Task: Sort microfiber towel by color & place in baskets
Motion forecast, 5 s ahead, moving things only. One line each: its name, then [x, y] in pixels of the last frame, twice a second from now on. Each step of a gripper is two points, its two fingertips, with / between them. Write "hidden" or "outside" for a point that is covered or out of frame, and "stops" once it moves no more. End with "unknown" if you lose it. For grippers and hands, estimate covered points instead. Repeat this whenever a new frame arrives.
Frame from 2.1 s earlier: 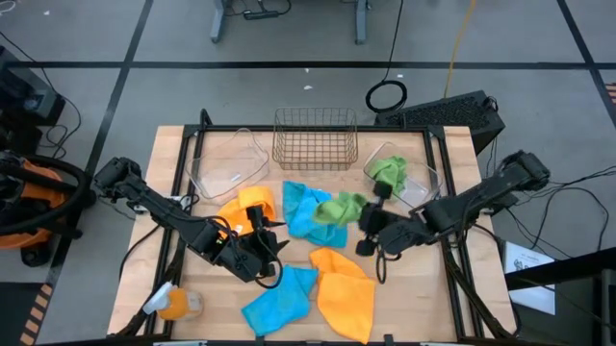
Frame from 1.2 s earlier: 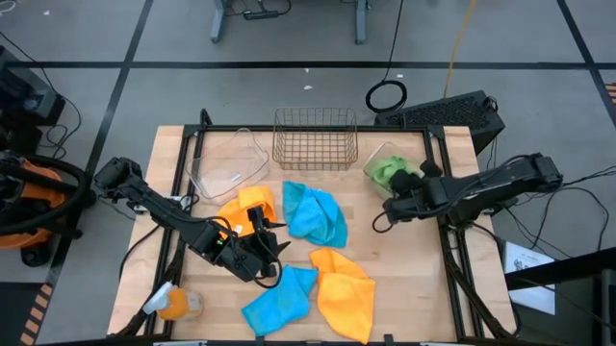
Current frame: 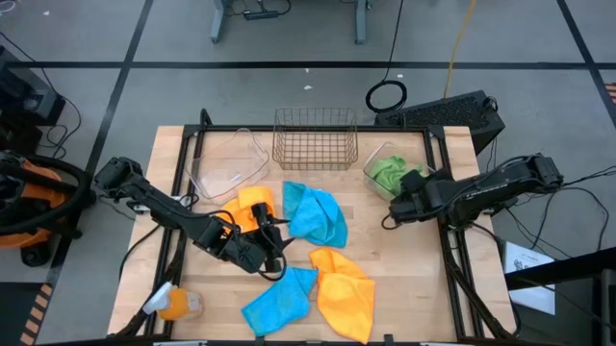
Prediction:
robot's right gripper: [410, 189]/[423, 180] [410, 190]/[419, 184] [413, 194]/[416, 192] [410, 188]/[422, 179] [422, 187]/[423, 186] [417, 193]/[417, 193] [416, 184]/[416, 184] [416, 187]/[416, 187] [415, 188]/[425, 182] [407, 185]/[419, 179] [416, 191]/[417, 191]

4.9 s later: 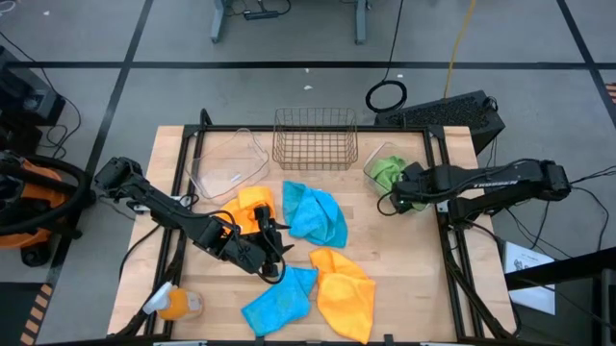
robot's left gripper: [292, 227]/[294, 244] [292, 227]/[294, 244] [292, 227]/[294, 244] [292, 228]/[294, 244] [296, 227]/[298, 243] [296, 227]/[298, 243] [277, 237]/[280, 251] [292, 224]/[297, 238] [299, 215]/[304, 229] [301, 213]/[306, 225] [309, 219]/[309, 219]
robot's right gripper: [415, 189]/[415, 189] [413, 195]/[414, 195] [411, 186]/[411, 186] [418, 194]/[418, 194] [410, 183]/[410, 183] [361, 209]/[361, 209] [336, 246]/[336, 246] [332, 237]/[332, 237] [334, 241]/[334, 241] [341, 238]/[341, 238] [342, 238]/[342, 238]

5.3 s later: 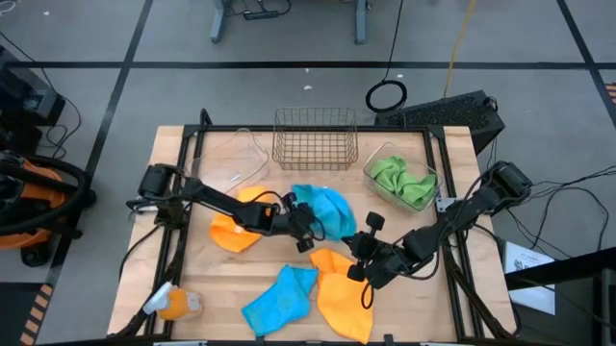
blue microfiber towel: [323, 211] [326, 221] [326, 231] [322, 242] [324, 243] [326, 243] [327, 243] [320, 240] [301, 225] [272, 182] [278, 162]
robot's left gripper: [314, 219]/[315, 220] [320, 224]/[320, 226] [329, 245]/[329, 247] [327, 250]/[327, 251] [307, 229]/[310, 248] [315, 231]/[321, 257] [325, 230]/[328, 249] [321, 241]/[321, 244] [297, 220]/[297, 222] [261, 176]/[262, 178] [270, 158]/[271, 160]
robot's right gripper: [342, 238]/[342, 238] [337, 239]/[341, 228] [322, 245]/[329, 225] [323, 248]/[323, 247] [324, 247]/[324, 246] [324, 245]/[325, 244] [325, 245]/[325, 245] [324, 250]/[326, 242] [325, 256]/[330, 236] stops

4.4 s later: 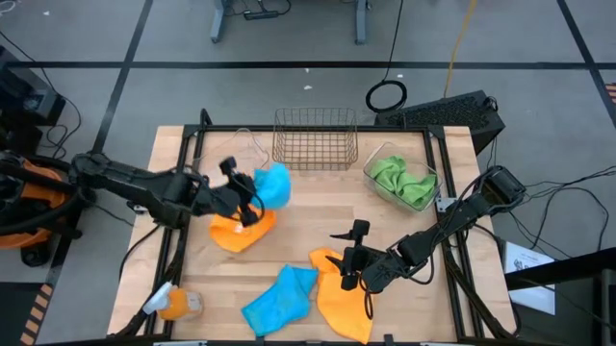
blue microfiber towel: [271, 186] [277, 166] [282, 146] [274, 142] [253, 147] [242, 154] [239, 159] [236, 163] stops
robot's left gripper: [265, 183]/[265, 185] [265, 162]/[266, 163] [274, 143]/[274, 144] [271, 145]/[272, 146] [239, 153]/[240, 154] [228, 156]/[230, 157] [227, 153]/[235, 157] [221, 155]/[232, 161] [232, 168]/[242, 176] [260, 201]/[266, 212] [264, 207]/[269, 219]
robot's right gripper: [326, 255]/[330, 236] [326, 254]/[330, 237] [328, 242]/[333, 225] [327, 232]/[332, 217] [327, 233]/[331, 218] [326, 233]/[331, 218] [326, 233]/[331, 218] [326, 233]/[331, 218] [322, 266]/[322, 247] [314, 291]/[311, 268] [298, 300]/[295, 277]

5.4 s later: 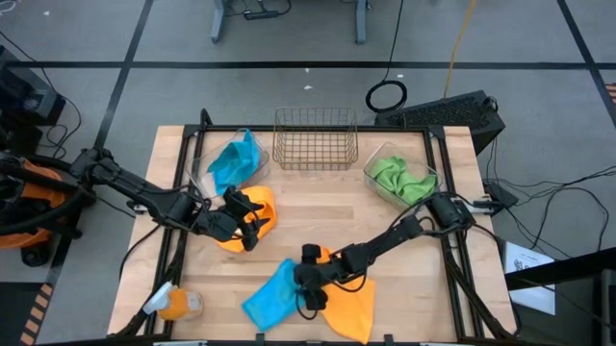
blue microfiber towel: [275, 297] [274, 290] [287, 259] [300, 233] [303, 229] [307, 225] [298, 223] [260, 185] [226, 157] [224, 163] [220, 168]
robot's left gripper: [264, 207]/[270, 219] [267, 210]/[272, 222] [276, 230]/[280, 244] [287, 232]/[292, 246] [298, 230]/[308, 255] [308, 226]/[314, 244] [302, 232]/[303, 236] [258, 191]/[259, 193] [226, 165]/[227, 167] [218, 166]/[220, 168] [212, 164]/[222, 172]
robot's right gripper: [297, 290]/[297, 271] [296, 276]/[296, 274] [302, 250]/[302, 250] [313, 227]/[313, 227] [312, 228]/[313, 227] [311, 229]/[311, 229] [311, 240]/[312, 232] [324, 247]/[328, 230] [328, 248]/[332, 233] stops

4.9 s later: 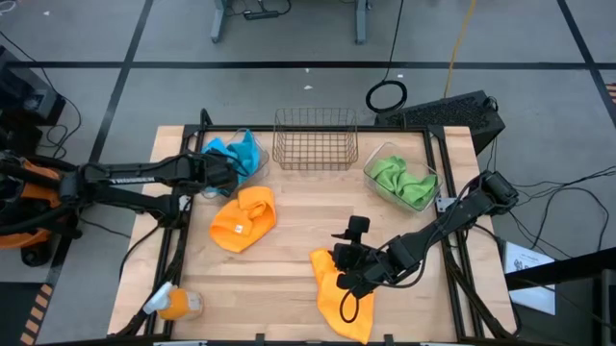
robot's left gripper: [213, 165]/[221, 171] [213, 164]/[227, 174] [217, 173]/[229, 182] [247, 197]/[251, 203] [260, 211]/[264, 226] [260, 200]/[266, 221] [264, 205]/[269, 226] [269, 212]/[274, 230] [275, 223]/[278, 237] [261, 207]/[265, 219] [259, 209]/[264, 226]

